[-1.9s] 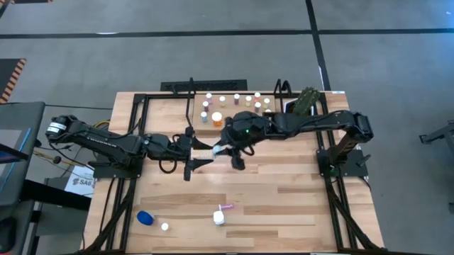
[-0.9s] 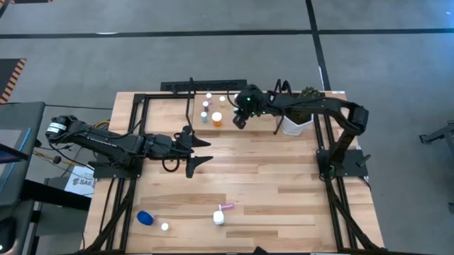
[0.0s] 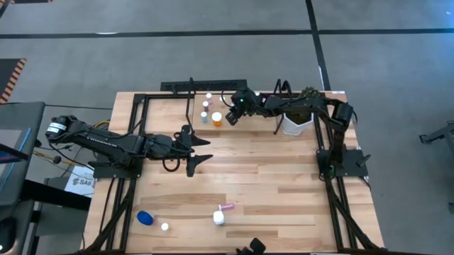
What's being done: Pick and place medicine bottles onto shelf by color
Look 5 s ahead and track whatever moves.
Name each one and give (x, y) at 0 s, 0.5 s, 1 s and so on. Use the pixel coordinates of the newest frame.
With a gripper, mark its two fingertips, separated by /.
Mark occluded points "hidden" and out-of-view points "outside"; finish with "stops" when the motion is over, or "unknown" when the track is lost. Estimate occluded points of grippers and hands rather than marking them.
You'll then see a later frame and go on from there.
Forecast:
jar with blue lid: (145, 218) (145, 218) (145, 218) (145, 218) (145, 218) (145, 218) (146, 218) (146, 218) hidden (190, 176) (195, 169)
robot's left gripper: (211, 143)/(213, 155) (211, 146)/(213, 158) (196, 178)/(197, 186) (159, 214)/(160, 223) (150, 212)/(148, 223) (166, 216)/(161, 228) (151, 213)/(145, 225) (149, 211)/(143, 222) (157, 210)/(154, 217) (177, 184)/(176, 191) (200, 161)/(202, 168)
robot's right gripper: (229, 110)/(233, 106) (231, 107)/(237, 100) (238, 125)/(243, 116) (236, 140)/(240, 130) stops

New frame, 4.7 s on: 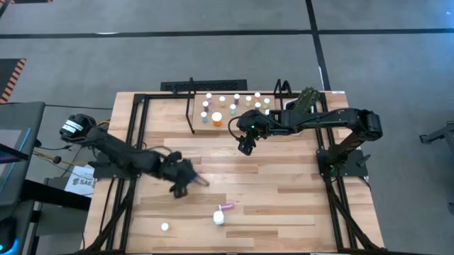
jar with blue lid: (190, 176) (199, 165) (207, 154) (212, 149) (214, 149) (216, 149) stops
robot's left gripper: (188, 175)/(189, 182) (202, 156)/(205, 162) (209, 152)/(212, 158) (208, 146)/(212, 151) (209, 144)/(213, 149) (212, 144)/(217, 152) (210, 144)/(214, 152) (183, 138)/(190, 146) (178, 138)/(184, 146) stops
robot's right gripper: (235, 140)/(240, 130) (235, 140)/(240, 130) (233, 139)/(238, 129) (227, 136)/(232, 126) (228, 136)/(232, 126) (231, 138)/(236, 128) (239, 137)/(243, 127) (222, 147)/(222, 135) (216, 156)/(214, 145) stops

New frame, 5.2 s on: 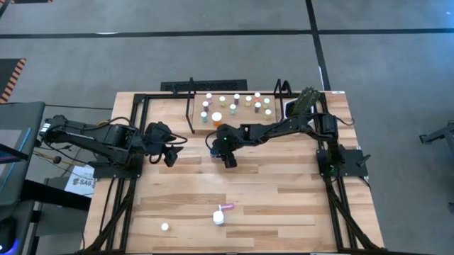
jar with blue lid: (217, 151) (223, 149) (239, 134) (247, 122) (246, 117) (245, 114) (245, 110) stops
robot's right gripper: (216, 158)/(214, 148) (223, 155)/(222, 146) (237, 146)/(238, 137) (243, 126)/(249, 120) (242, 116)/(248, 110) (240, 117)/(247, 112) (239, 114)/(246, 108) (237, 109)/(245, 103) (238, 111)/(246, 102) (238, 154)/(241, 142) (236, 179)/(236, 166)

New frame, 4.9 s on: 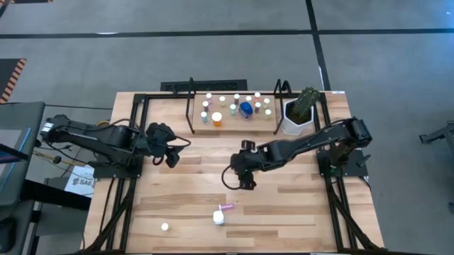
pink bottle with white cap: (226, 207) (226, 207) (226, 207) (226, 207) (226, 207) (226, 206) (225, 185) (222, 160) (218, 145) (213, 125) (214, 103)
robot's left gripper: (176, 138)/(183, 147) (181, 149)/(188, 158) (181, 166)/(187, 175) (178, 172)/(183, 182) (178, 173)/(183, 182) (178, 172)/(183, 181) (179, 168)/(184, 178) (189, 152)/(195, 164) (202, 139)/(207, 153) (208, 121)/(216, 135) (203, 94)/(213, 105)
robot's right gripper: (235, 173)/(236, 161) (230, 191)/(229, 178) (228, 206)/(229, 194) (227, 215)/(226, 203) (228, 212)/(227, 200) (229, 209)/(228, 202) (229, 200)/(228, 193) (226, 154)/(226, 148) (221, 151)/(221, 145) (214, 132)/(214, 126) (218, 101)/(220, 94)

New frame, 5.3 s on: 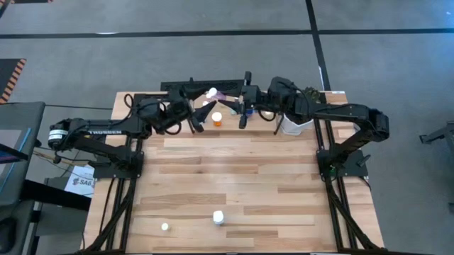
pink bottle with white cap: (217, 95) (216, 102) (214, 110) (214, 112) (214, 115) (214, 117) (223, 122) (231, 126) (234, 128) stops
robot's left gripper: (209, 88)/(216, 100) (212, 94)/(216, 111) (214, 101)/(215, 112) (216, 110)/(216, 122) (219, 110)/(219, 122) (219, 114)/(219, 119) (224, 117)/(224, 121) (236, 127)/(236, 131) (237, 129)/(237, 133) stops
robot's right gripper: (219, 100)/(220, 93) (218, 108)/(218, 101) (217, 115)/(217, 108) (217, 119)/(216, 112) (217, 120)/(216, 112) (216, 121)/(216, 113) (229, 123)/(229, 109) (229, 134)/(230, 120) (228, 135)/(229, 122) (232, 135)/(233, 127) (232, 137)/(233, 124)

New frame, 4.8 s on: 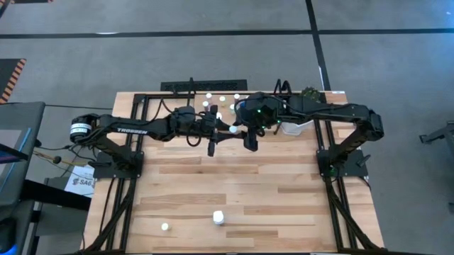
pink bottle with white cap: (235, 130) (236, 130) (236, 129) (236, 127) (239, 122) (250, 114) (244, 118) hidden hidden hidden (231, 120)
robot's left gripper: (236, 130)/(236, 134) (236, 132)/(236, 136) (236, 130)/(236, 134) (236, 128)/(237, 132) (236, 123)/(237, 134) (232, 119)/(235, 131) (227, 120)/(231, 131) (227, 121)/(231, 132) (223, 130)/(226, 141) (213, 134)/(217, 145) (206, 151)/(210, 161)
robot's right gripper: (232, 136)/(233, 125) (230, 134)/(231, 124) (230, 133)/(231, 125) (230, 132)/(231, 126) (234, 126)/(235, 120) (247, 116)/(249, 111) (238, 119)/(240, 114) (229, 118)/(231, 115) (228, 120)/(231, 116) (226, 121)/(231, 113) (234, 128)/(239, 119)

